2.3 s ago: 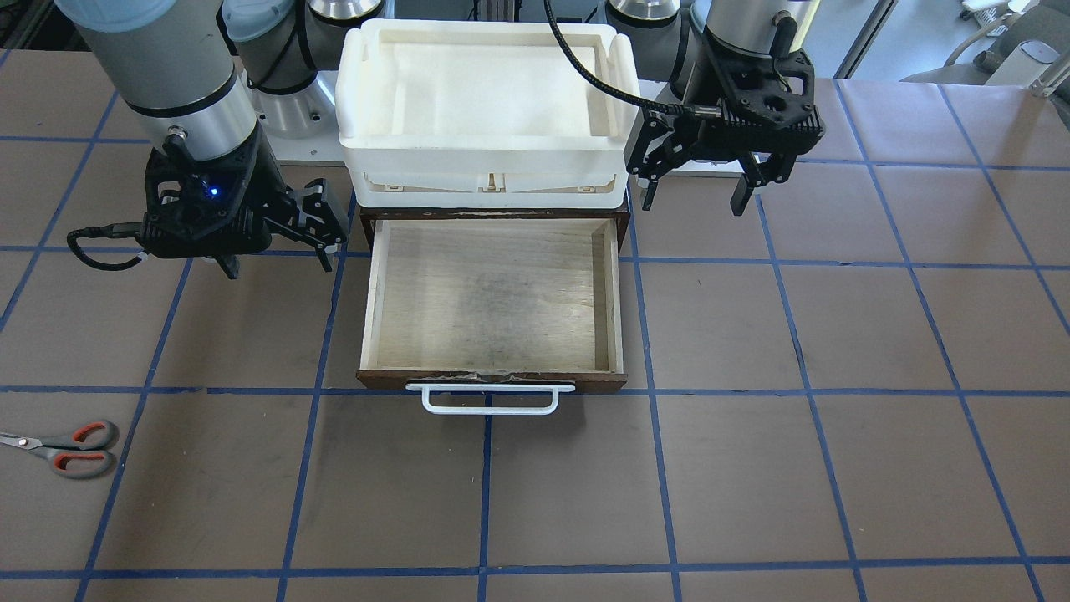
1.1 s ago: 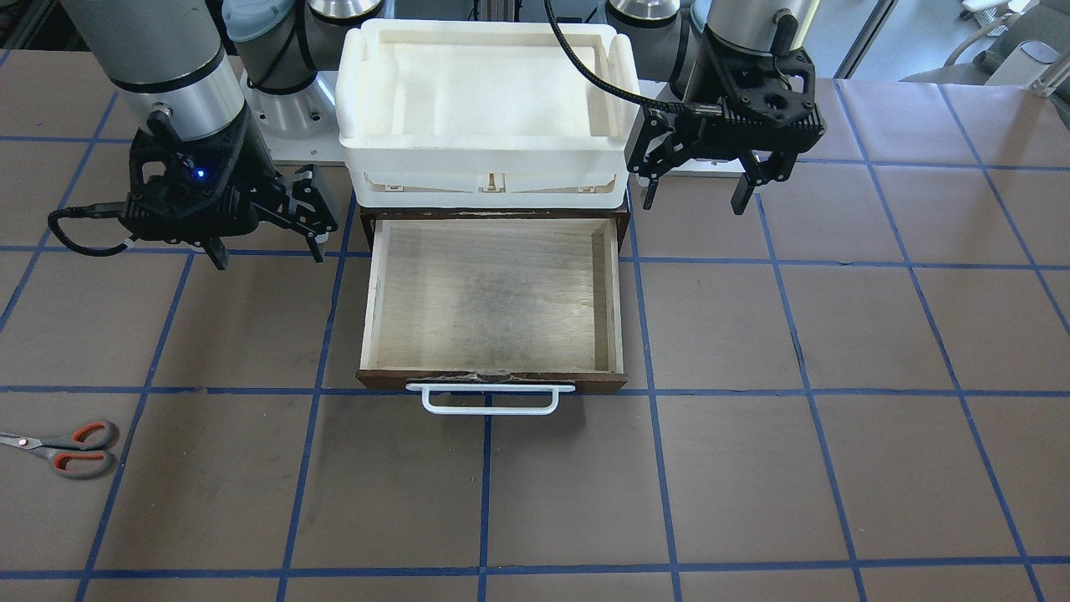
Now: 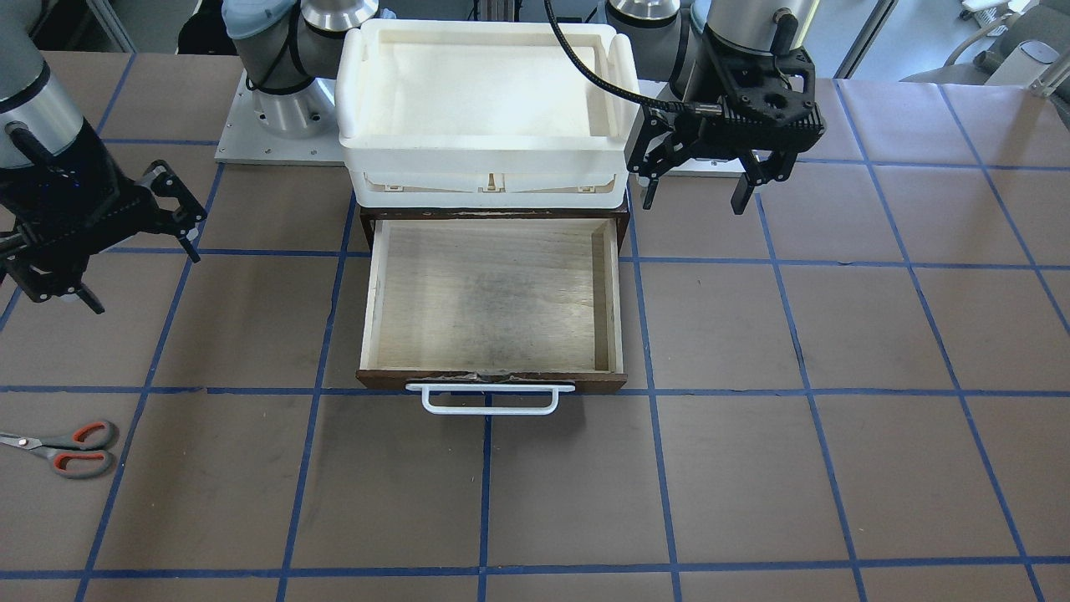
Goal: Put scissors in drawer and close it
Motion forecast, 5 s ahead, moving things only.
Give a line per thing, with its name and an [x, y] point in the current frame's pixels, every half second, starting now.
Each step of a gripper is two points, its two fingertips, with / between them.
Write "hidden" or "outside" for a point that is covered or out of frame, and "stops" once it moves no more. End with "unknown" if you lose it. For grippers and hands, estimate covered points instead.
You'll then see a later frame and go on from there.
scissors with orange-grey handles: [48, 447] [48, 447] [48, 447] [48, 447] [48, 447] [48, 447] [48, 447] [47, 444] [35, 440] [74, 407] [113, 374]
robot's left gripper: [733, 204]/[649, 199] [730, 204]/[647, 199] [728, 199]/[645, 193] [728, 195]/[644, 189] [726, 195]/[643, 188] [726, 189]/[643, 184] [716, 186]/[634, 179] [714, 188]/[633, 180] [715, 185]/[634, 177] [740, 189]/[656, 180] [744, 186]/[659, 179]
robot's right gripper: [207, 243]/[130, 290] [135, 291]/[72, 352] [95, 337]/[47, 401] [79, 358]/[47, 422] [83, 356]/[60, 416] [96, 358]/[76, 416] [102, 360]/[85, 415] [98, 377]/[92, 400] [81, 378]/[73, 401] [78, 375]/[70, 401] [119, 336]/[109, 363]

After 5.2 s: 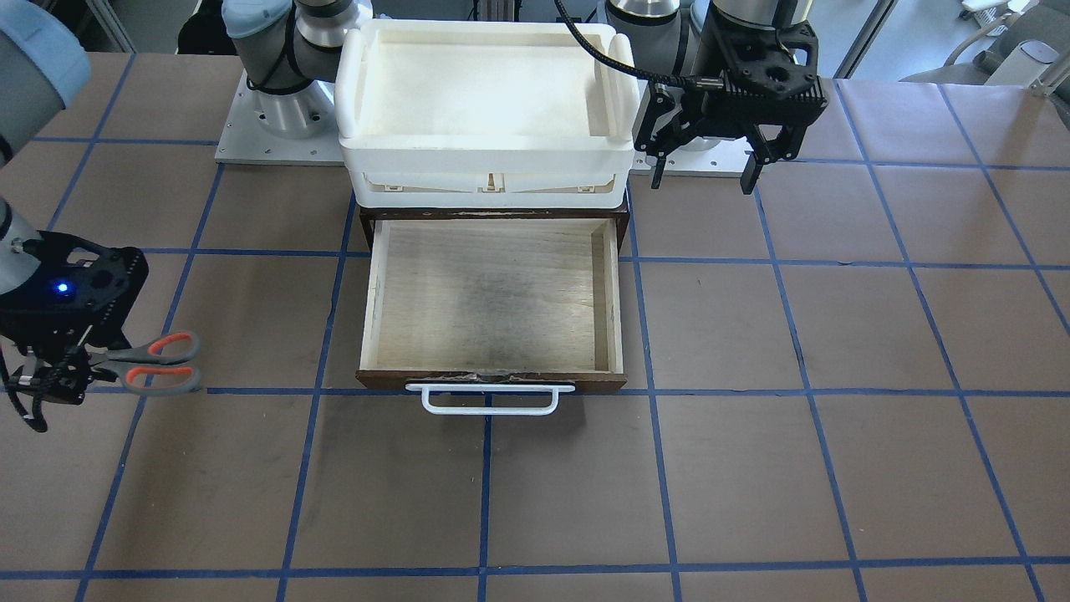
scissors with orange-grey handles: [130, 360] [256, 328] [382, 297] [463, 283] [496, 286] [495, 295] [494, 301] [494, 303] stops
robot's left gripper: [744, 183]/[659, 178] [742, 169]/[658, 166] [739, 163]/[657, 160] [737, 161]/[655, 157] [740, 159]/[657, 154] [744, 166]/[662, 162] [743, 171]/[660, 168] [736, 172]/[655, 169] [732, 171]/[652, 168] [733, 166]/[652, 162] [731, 176]/[651, 173]
robot's right gripper: [160, 320]/[150, 348] [294, 285]/[286, 312] [414, 254]/[410, 280] [472, 241]/[468, 267] [499, 244]/[496, 269] [501, 250]/[499, 274] [501, 254]/[498, 277] [504, 254]/[500, 277] [508, 252]/[503, 276] [512, 241]/[501, 294] [488, 253]/[438, 303]

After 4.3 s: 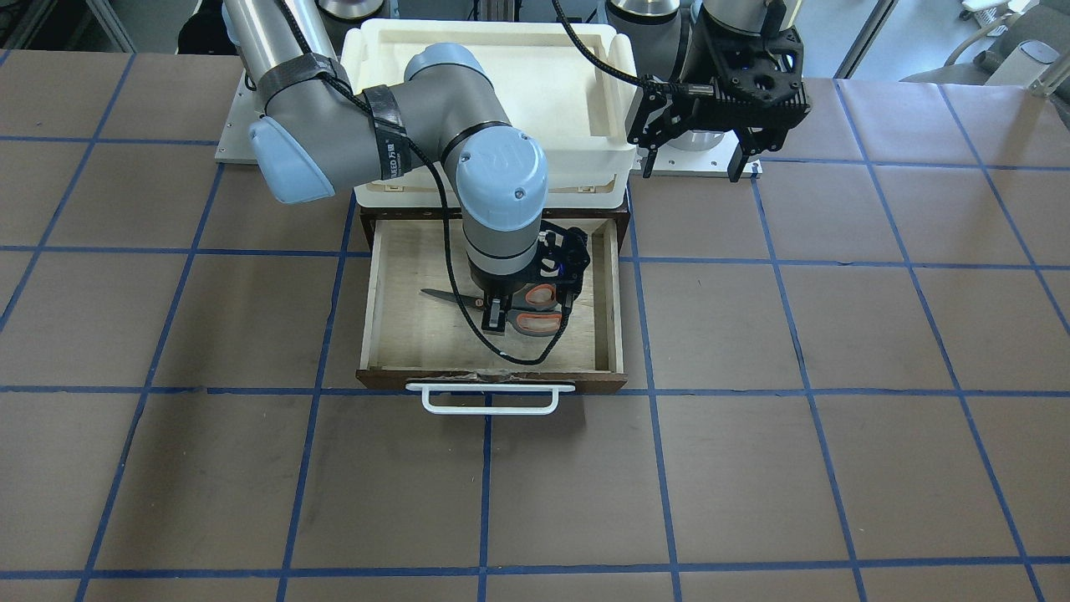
robot's left gripper: [733, 166]/[652, 162] [733, 170]/[653, 166] [726, 187]/[647, 184] [692, 238]/[616, 237] [637, 297]/[561, 294] [572, 363]/[499, 358] [541, 403]/[473, 397] [529, 422]/[463, 415] [526, 421]/[464, 415] [529, 403]/[469, 400] [529, 394]/[469, 391]
robot's right gripper: [510, 245]/[503, 283] [508, 243]/[482, 302] [449, 262]/[384, 301] [382, 266]/[301, 286] [343, 260]/[258, 269] [325, 236]/[239, 241] [333, 231]/[247, 237] [331, 230]/[246, 237] [342, 228]/[258, 237] [341, 227]/[256, 238] [340, 219]/[257, 229]

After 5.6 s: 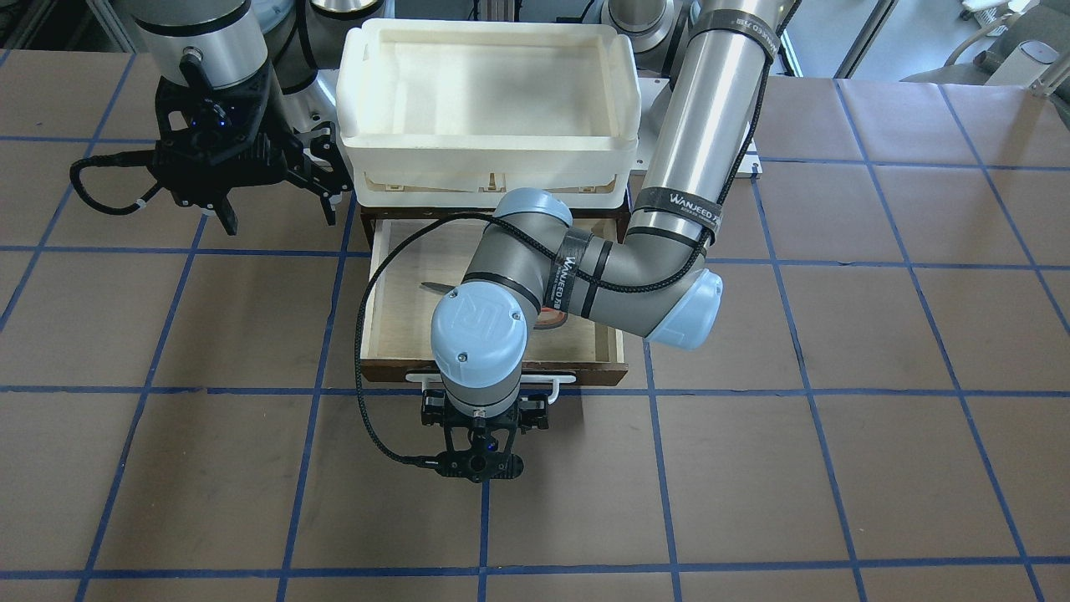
scissors with orange-grey handles: [500, 301] [500, 290] [500, 279] [500, 269] [500, 256] [500, 242] [500, 231] hidden hidden hidden hidden
wooden drawer with white handle: [493, 299] [494, 287] [495, 275] [495, 264] [495, 251] [495, 237] [495, 223] [495, 212] [495, 201] stops
robot's left gripper: [527, 385]/[465, 382] [529, 372]/[467, 369] [533, 359]/[470, 356] [536, 346]/[473, 344] [542, 331]/[480, 328] [550, 315]/[488, 313] [556, 293]/[495, 290] [563, 264]/[503, 261] [570, 246]/[509, 242] [570, 238]/[509, 235] [581, 276]/[512, 274]
robot's right gripper: [336, 206]/[251, 215] [334, 205]/[249, 214] [331, 204]/[245, 212] [331, 202]/[245, 210] [330, 203]/[244, 212] [327, 203]/[241, 211] [326, 204]/[240, 211] [317, 208]/[230, 215] [295, 211]/[208, 215] [297, 203]/[210, 207] [299, 200]/[212, 201]

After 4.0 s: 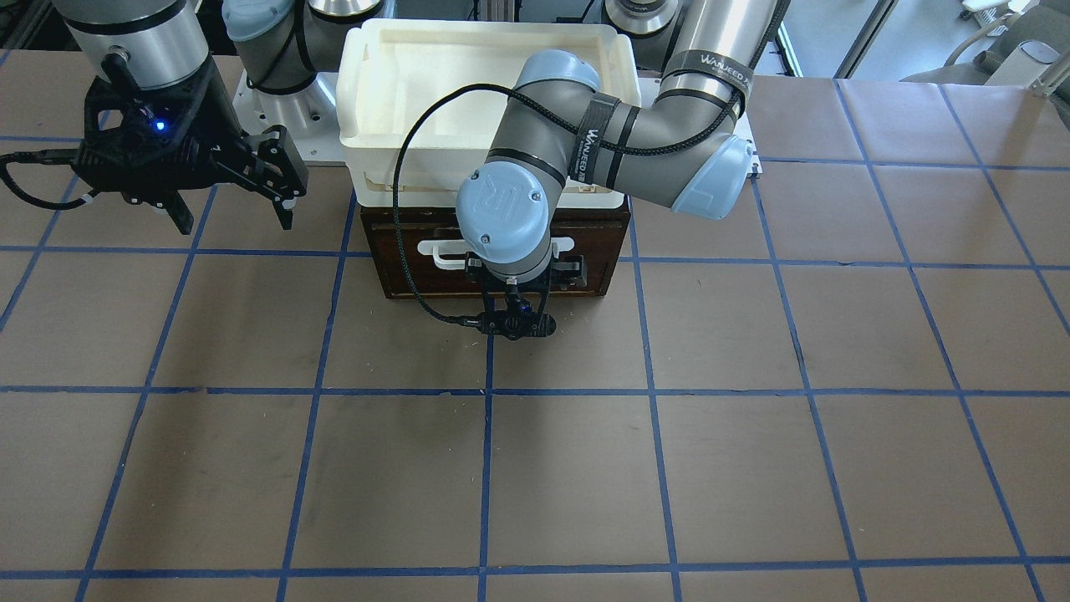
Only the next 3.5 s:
robot's left gripper: [570, 246]/[509, 242] [570, 238]/[509, 234] [580, 275]/[512, 273] [611, 238]/[531, 238] [624, 191]/[540, 189] [681, 183]/[597, 177] [719, 183]/[636, 173] [725, 178]/[641, 169]

